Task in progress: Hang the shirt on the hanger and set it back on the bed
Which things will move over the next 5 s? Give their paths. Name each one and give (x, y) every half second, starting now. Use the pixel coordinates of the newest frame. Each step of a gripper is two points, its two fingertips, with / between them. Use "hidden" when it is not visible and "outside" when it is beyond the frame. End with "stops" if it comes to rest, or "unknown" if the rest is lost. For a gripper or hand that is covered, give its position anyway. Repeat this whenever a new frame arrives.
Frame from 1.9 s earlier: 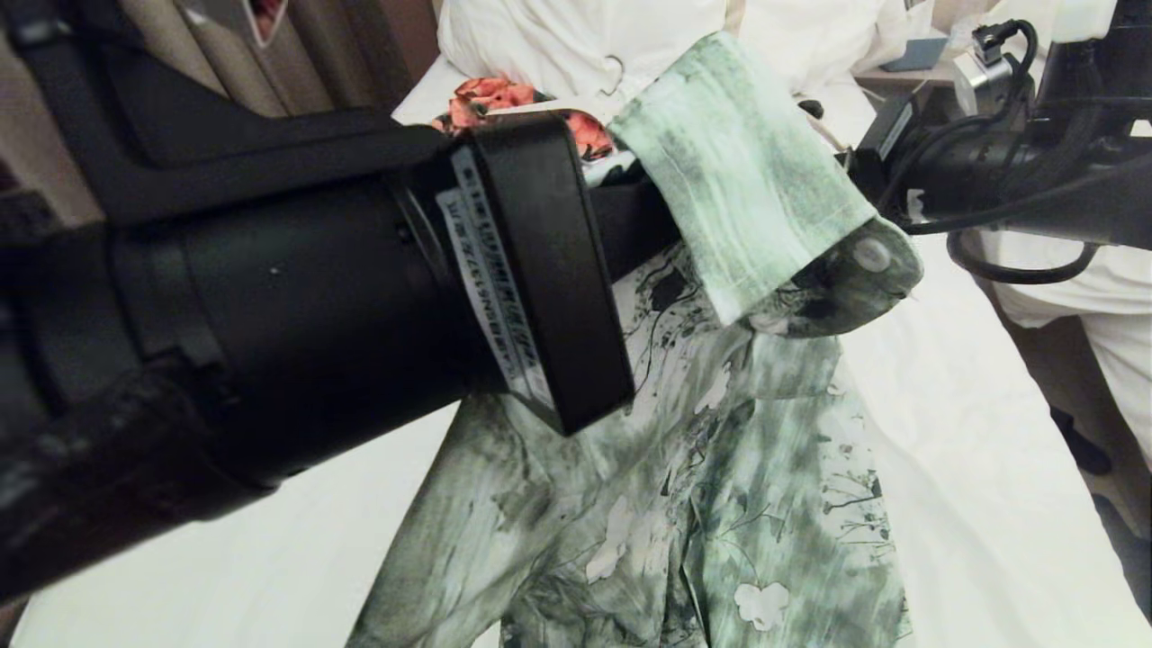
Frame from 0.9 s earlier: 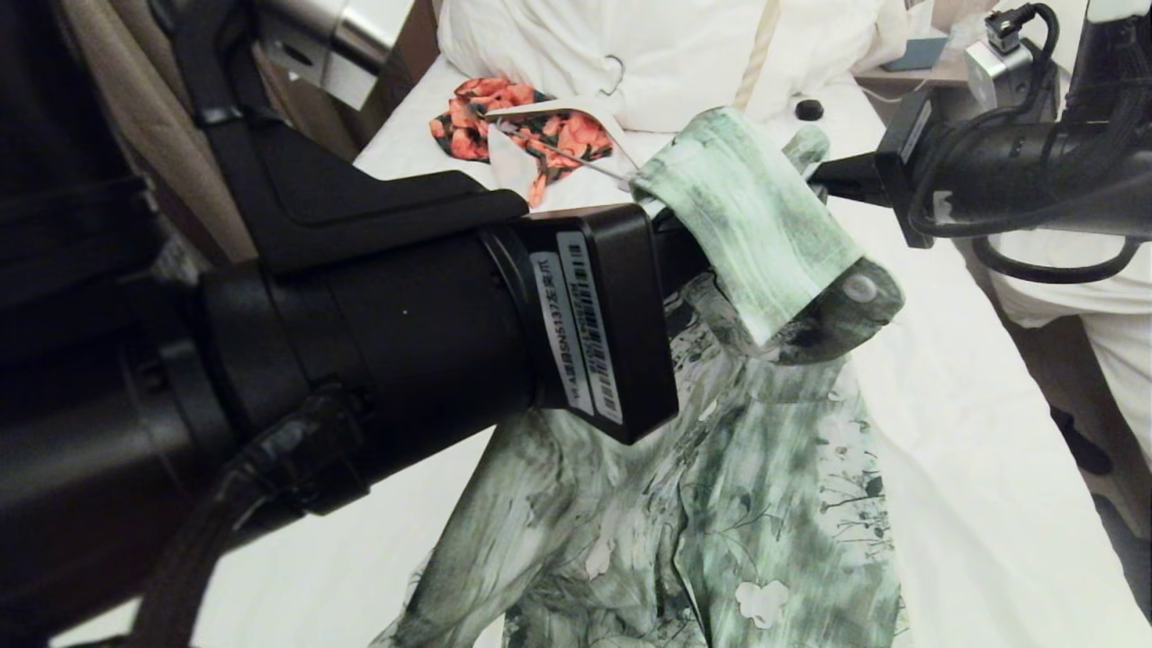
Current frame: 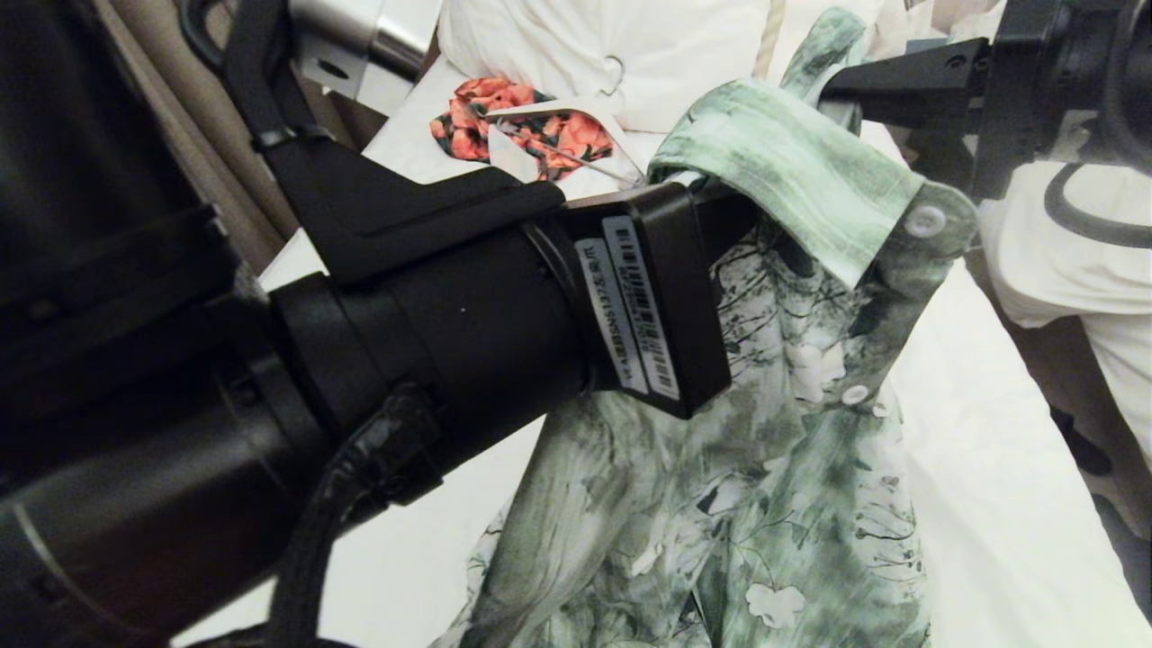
green floral shirt: (738, 396) (773, 365) (783, 348) (782, 323) (774, 306) (789, 310) (804, 313) (837, 333) (873, 356) (887, 370) (886, 373)
cream wire hanger: (756, 234) (782, 212) (800, 195) (810, 169) (810, 135) (825, 142) (840, 150) (864, 176) (891, 202) (908, 217) (908, 220)
robot's left gripper: (738, 214)/(750, 213) (794, 165)/(806, 163) (847, 195)/(861, 194) (825, 95)/(840, 91) (811, 33)/(827, 27) outside outside (906, 168)/(922, 167) (942, 219)/(958, 219) (945, 239)/(961, 240) (939, 238)/(954, 239)
robot's right gripper: (819, 97)/(820, 100) (857, 37)/(857, 40) outside (940, 29)/(939, 33) outside/(993, 4) outside outside outside outside outside/(992, 43) outside/(1035, 65)

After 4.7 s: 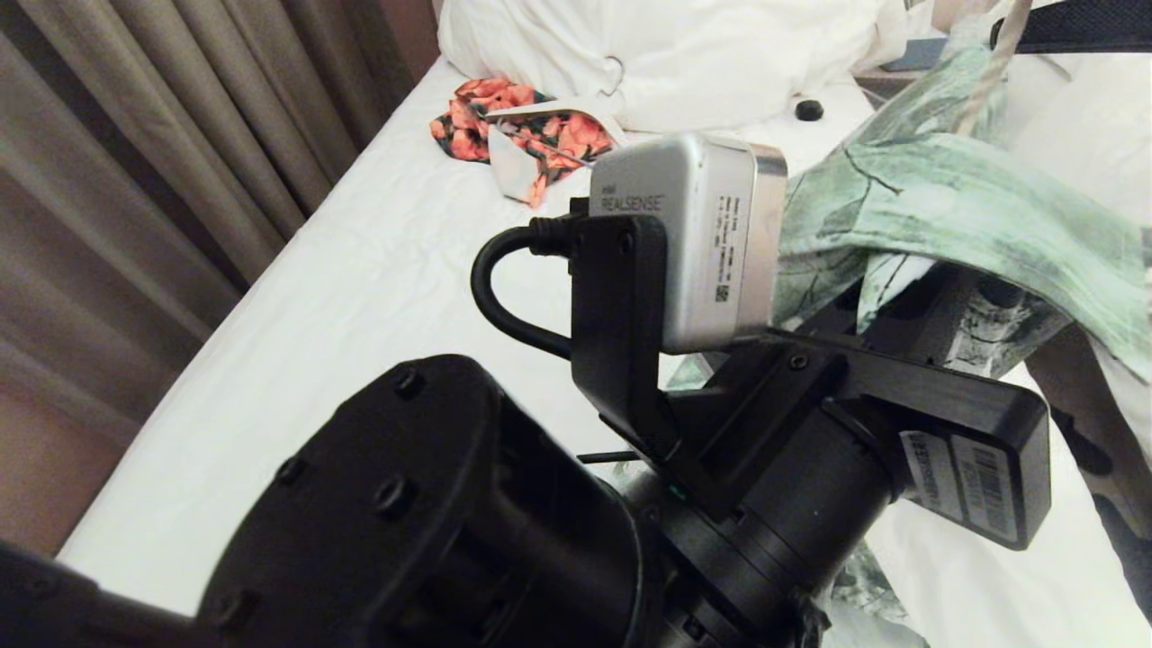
green floral shirt: (891, 378) (883, 370) (891, 378) (891, 378) (891, 382) (896, 396) (895, 397) (881, 405) (868, 404) (830, 396) (797, 394)
cream wire hanger: (914, 225) (904, 217) (914, 225) (918, 231) (922, 234) (932, 248) (931, 248) (918, 242) (912, 229) (895, 196) (872, 186)
robot's left gripper: (948, 251)/(964, 252) (938, 238)/(953, 239) (943, 259)/(957, 260) (943, 263)/(958, 264) (951, 266)/(966, 267) (951, 296)/(966, 298) (936, 290)/(950, 292) (896, 270)/(910, 271) (835, 256)/(979, 271) (831, 292)/(1124, 381) (760, 249)/(1045, 326)
robot's right gripper: outside/(995, 38) outside/(1028, 61) outside/(973, 40) (922, 57)/(927, 47) (903, 32)/(912, 26) (905, 33)/(906, 32) (899, 37)/(900, 36) (893, 37)/(894, 36) (893, 20)/(896, 20) outside outside

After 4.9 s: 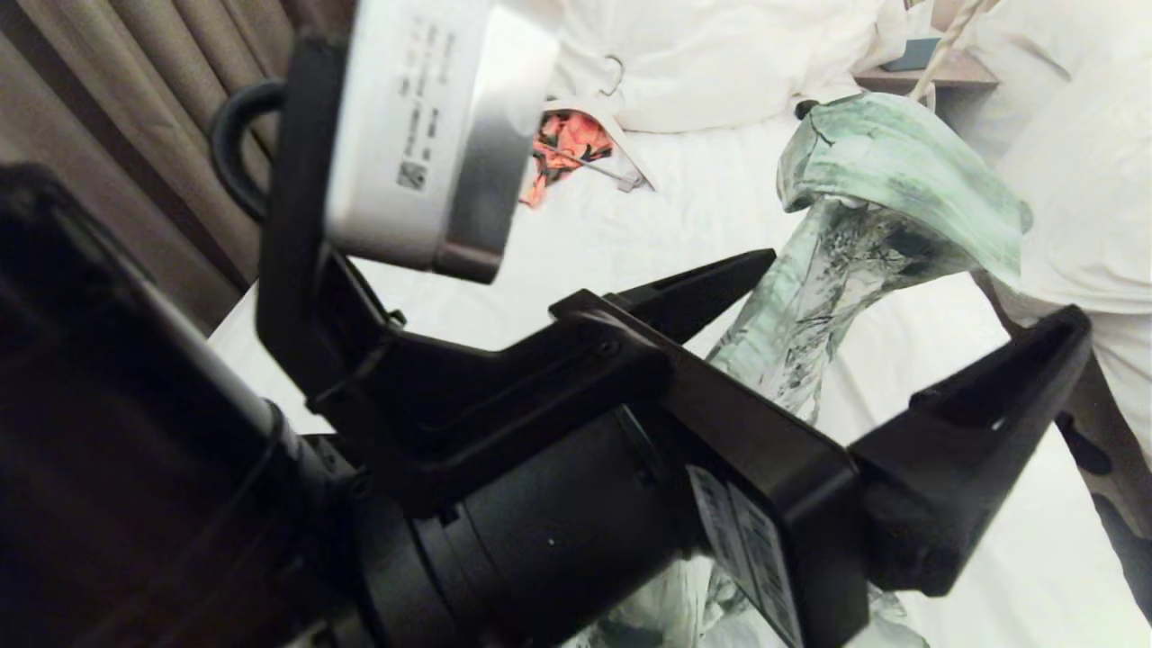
green floral shirt: (801, 396) (770, 384) (741, 383) (739, 384) (744, 384) (750, 384) (768, 379) (789, 353) (810, 324) (820, 321) (828, 328)
cream wire hanger: (873, 189) (867, 164) (859, 158) (865, 157) (873, 159) (877, 165) (885, 162) (917, 144) (954, 122) (959, 130) (959, 141)
robot's left gripper: (774, 263)/(1064, 348) (721, 238)/(995, 346) (682, 182)/(784, 203) (544, 160)/(546, 160) (473, 195)/(475, 196) (463, 210)/(465, 211) (453, 248)/(455, 249) (463, 194)/(466, 195) (484, 206)/(486, 206) (584, 258)/(587, 259) (649, 285)/(727, 317)

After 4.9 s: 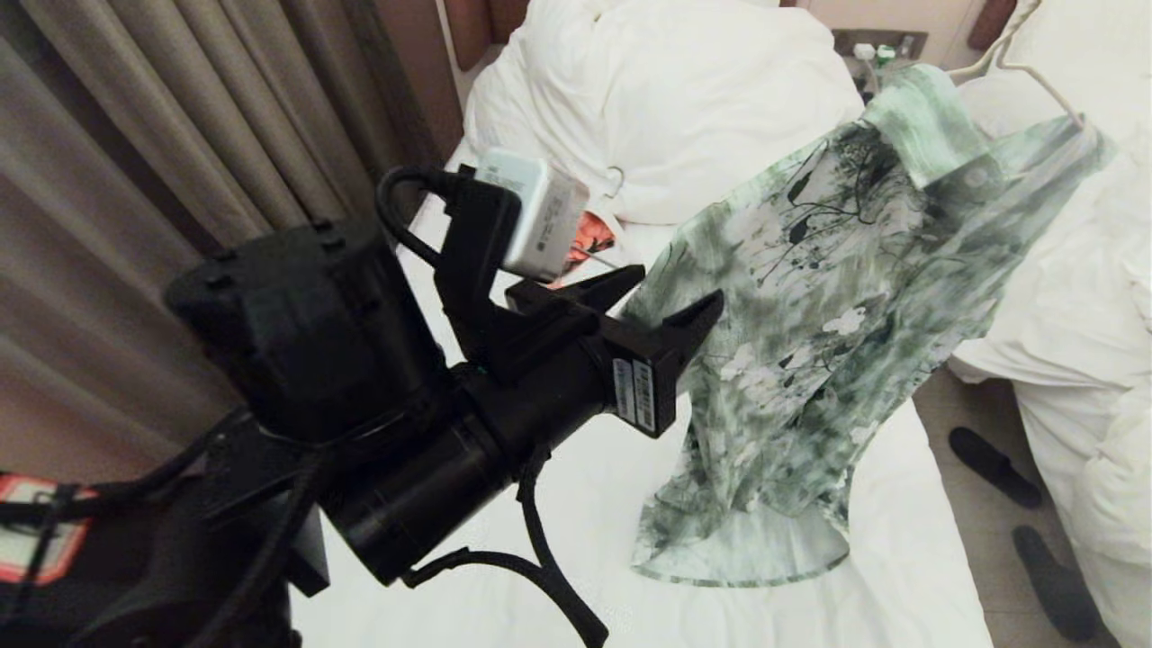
green floral shirt: (828, 328) (831, 331) (832, 331) (830, 333) (820, 339) stops
robot's left gripper: (646, 275)/(719, 304) (628, 275)/(718, 314) (634, 286)/(693, 312) (662, 310)/(663, 310) (633, 312)/(635, 313) (606, 311)/(607, 312) (598, 318)/(600, 319) (593, 306)/(594, 306) (567, 289)/(611, 306) (518, 287)/(576, 310) (407, 315)/(408, 316)

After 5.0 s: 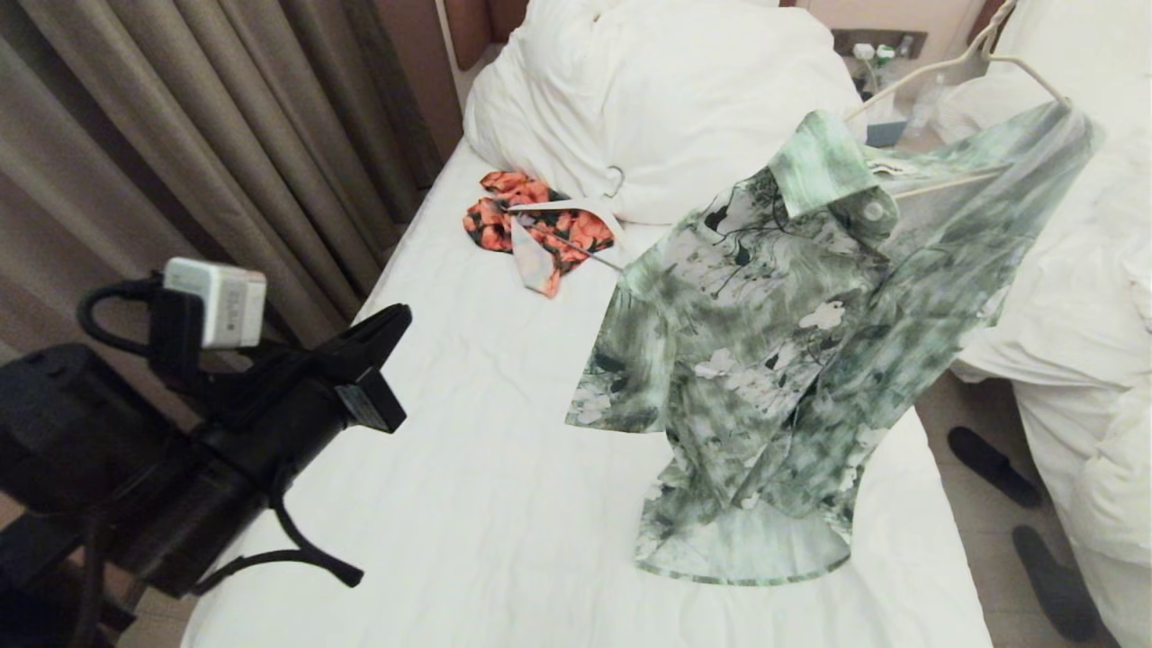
green floral shirt: (814, 342) (835, 306) (832, 255) (835, 248) (835, 248) (839, 248) (845, 212) (846, 213) (832, 232) (819, 256) (814, 273)
cream wire hanger: (954, 133) (981, 86) (973, 29) (972, 25) (980, 27) (993, 30) (1038, 7) (1026, 11) (994, 32) (968, 61) (948, 88)
robot's left gripper: (407, 315)/(408, 316) (294, 348)/(296, 348) (267, 370)/(269, 370) (243, 359)/(245, 359) (238, 360)/(240, 361) (241, 364)/(243, 364) (229, 361)/(232, 361) (225, 348)/(227, 348) (256, 319)/(258, 320) (326, 263)/(328, 263) (403, 232)/(434, 238)

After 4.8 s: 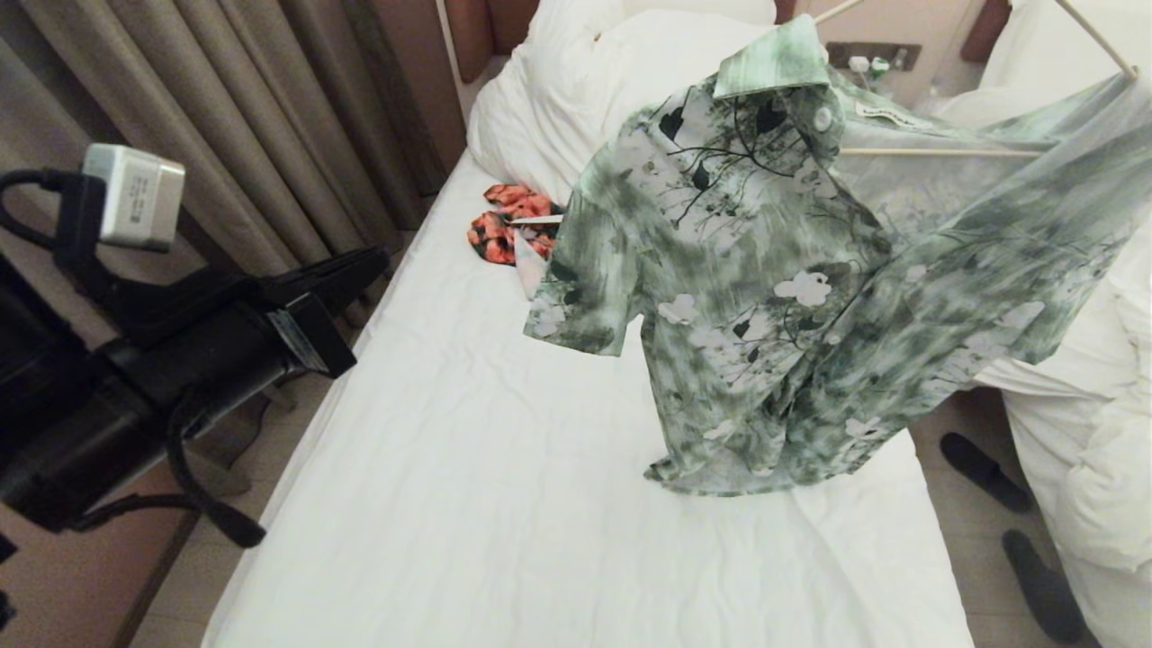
green floral shirt: (819, 266) (805, 281) (788, 292) (774, 303) (770, 310) (765, 315) (771, 316) (772, 307) (765, 303) (765, 317) (741, 349)
cream wire hanger: (963, 76) (925, 106) (893, 131) (850, 154) (833, 169) (821, 179) (823, 183) (815, 183) (806, 178) (796, 175) (791, 171)
robot's left gripper: (383, 259)/(389, 260) (472, 223)/(528, 236) (494, 190)/(576, 209) (558, 197)/(673, 216) (652, 219)/(777, 239) (670, 205)/(794, 227) (702, 208)/(749, 217) (654, 167)/(656, 168) (573, 110)/(575, 110) (538, 185)/(540, 185) (572, 235)/(573, 235)
robot's right gripper: outside outside outside outside outside outside outside outside outside outside (883, 3)/(887, 4)

